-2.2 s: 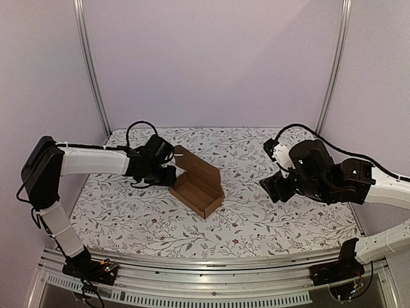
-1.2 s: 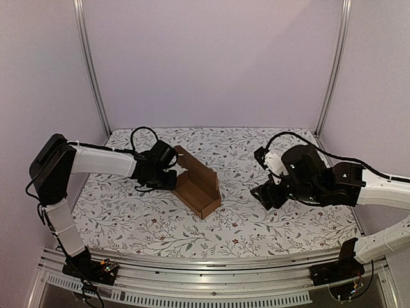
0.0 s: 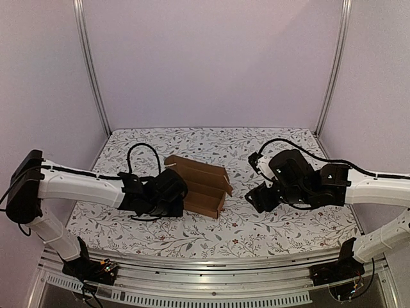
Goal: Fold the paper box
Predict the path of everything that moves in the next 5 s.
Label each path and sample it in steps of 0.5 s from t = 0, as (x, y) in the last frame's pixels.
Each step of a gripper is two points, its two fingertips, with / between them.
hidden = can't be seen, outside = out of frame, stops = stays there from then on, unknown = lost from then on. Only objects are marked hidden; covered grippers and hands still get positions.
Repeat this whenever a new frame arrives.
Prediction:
brown cardboard box: (198, 186) (198, 186) (198, 186) (198, 186) (198, 186) (198, 186) (198, 186) (198, 188) (198, 190) (199, 197) (199, 197)
robot's left gripper: (171, 207)/(183, 206) (146, 180)/(165, 180) (142, 180)/(161, 179) (146, 178)/(161, 176) (152, 162)/(157, 161) (165, 167)/(165, 167) (165, 175)/(165, 175) (162, 166)/(162, 166) (171, 167)/(172, 167) (172, 176)/(172, 176) (167, 187)/(167, 187)
robot's right gripper: (246, 197)/(263, 185) (236, 196)/(252, 187) (227, 193)/(239, 186) (227, 191)/(239, 185) (241, 192)/(245, 190) (241, 179)/(241, 179) (230, 183)/(230, 183) (228, 187)/(228, 187) (226, 185)/(226, 185) (224, 185)/(224, 185) (231, 180)/(238, 179)

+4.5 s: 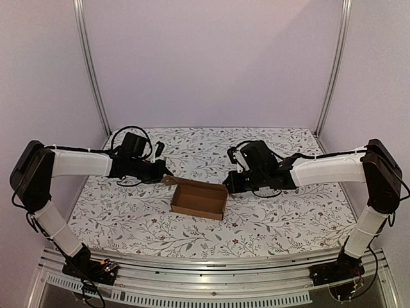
brown cardboard box: (199, 197) (199, 197) (199, 195) (199, 195) (199, 195) (199, 195) (199, 193) (199, 190) (193, 181) (196, 183) (200, 185)
robot's left gripper: (172, 177)/(173, 177) (167, 187)/(167, 187) (149, 186)/(156, 185) (143, 193)/(158, 192) (140, 191)/(157, 195) (150, 188)/(163, 194) (157, 188)/(164, 192) (161, 188)/(163, 189) (163, 189)/(164, 189) (168, 194)/(169, 194) (171, 197)/(171, 197)
robot's right gripper: (224, 185)/(224, 185) (232, 179)/(240, 178) (243, 182)/(255, 173) (237, 188)/(247, 176) (236, 190)/(245, 178) (237, 191)/(245, 179) (238, 194)/(246, 183) (237, 195)/(246, 183) (239, 188)/(246, 178) (231, 171)/(236, 161) (230, 165)/(234, 156)

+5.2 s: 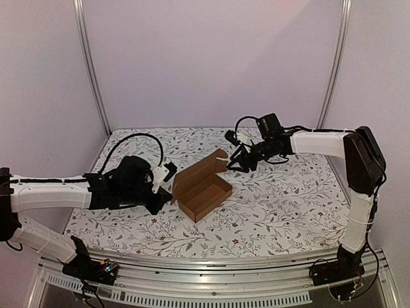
brown cardboard box: (202, 187) (202, 187) (202, 187) (200, 188) (199, 189) (201, 194) (204, 197) (206, 201) (205, 204) (206, 206) (209, 209)
robot's left gripper: (171, 197)/(171, 198) (171, 198)/(172, 198) (171, 197)/(172, 198) (170, 195)/(170, 195) (172, 193)/(172, 193) (175, 195)/(175, 195) (179, 200)/(179, 201) (178, 205)/(178, 205) (175, 207)/(176, 207) (175, 209)/(176, 209) (179, 213)/(180, 213)
robot's right gripper: (228, 167)/(231, 159) (225, 164)/(228, 159) (225, 166)/(226, 165) (225, 172)/(225, 172) (221, 179)/(221, 179) (226, 191)/(226, 191) (230, 193)/(230, 193) (231, 199)/(236, 195) (234, 190)/(242, 183) (214, 161)/(222, 157) (201, 179)/(203, 178)

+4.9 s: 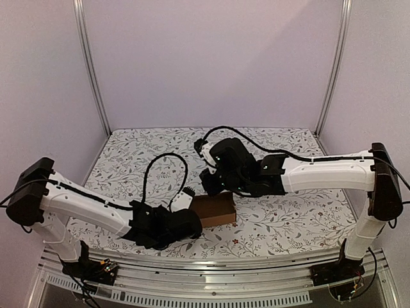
robot's left gripper: (178, 212)/(179, 213) (180, 217)/(181, 217) (174, 220)/(187, 229) (164, 227)/(183, 241) (162, 207)/(177, 217) (173, 187)/(182, 190) (183, 196)/(189, 198) (186, 200)/(191, 201) stops
robot's right gripper: (201, 177)/(204, 175) (205, 192)/(206, 192) (206, 198)/(206, 198) (205, 198)/(205, 198) (206, 198)/(206, 198) (206, 198)/(206, 198) (207, 198)/(207, 198) (207, 198)/(210, 196) (231, 182)/(235, 180) (257, 211)/(257, 211) (245, 213)/(245, 213)

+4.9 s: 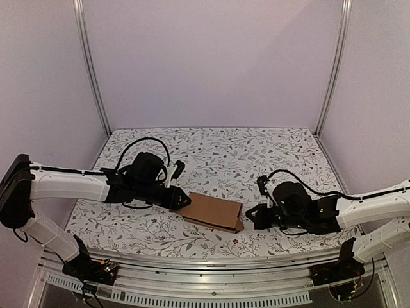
brown cardboard box: (211, 212) (209, 212) (205, 211) (205, 212) (205, 213) (203, 213) stops
robot's left gripper: (184, 200)/(189, 201) (184, 200)/(189, 201) (181, 198)/(186, 199) (179, 199)/(184, 200) (179, 199)/(184, 200) (178, 200)/(185, 201) (167, 195)/(181, 198) (153, 192)/(155, 192) (168, 205)/(168, 205) (174, 207)/(174, 207) (178, 212)/(178, 212)
robot's right gripper: (247, 213)/(247, 213) (236, 219)/(236, 219) (226, 217)/(226, 217) (240, 207)/(240, 207) (225, 191)/(225, 191) (217, 207)/(217, 207) stops

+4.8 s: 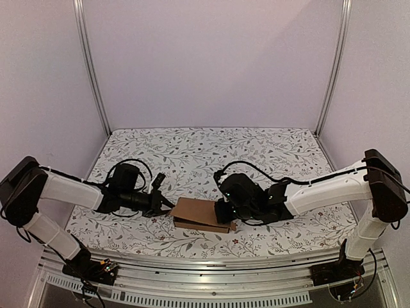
brown cardboard box: (202, 215) (207, 218) (210, 221) (210, 222) (214, 223) (217, 225) (217, 225) (217, 225) (221, 226) (229, 228) (229, 231)
robot's left gripper: (177, 209)/(177, 209) (182, 216)/(182, 216) (185, 216)/(185, 216) (181, 213)/(182, 213) (184, 218)/(184, 218) (188, 218)/(188, 218) (183, 221)/(183, 221) (181, 224)/(181, 224) (187, 228)/(187, 228) (201, 229)/(201, 229) (182, 227)/(183, 227)
robot's right gripper: (216, 208)/(216, 208) (216, 208)/(216, 208) (215, 210)/(215, 210) (213, 212)/(213, 212) (213, 211)/(213, 211) (214, 212)/(214, 212) (214, 212)/(214, 212) (214, 212)/(214, 212) (214, 213)/(214, 213) (214, 213)/(214, 213) (213, 219)/(213, 219)

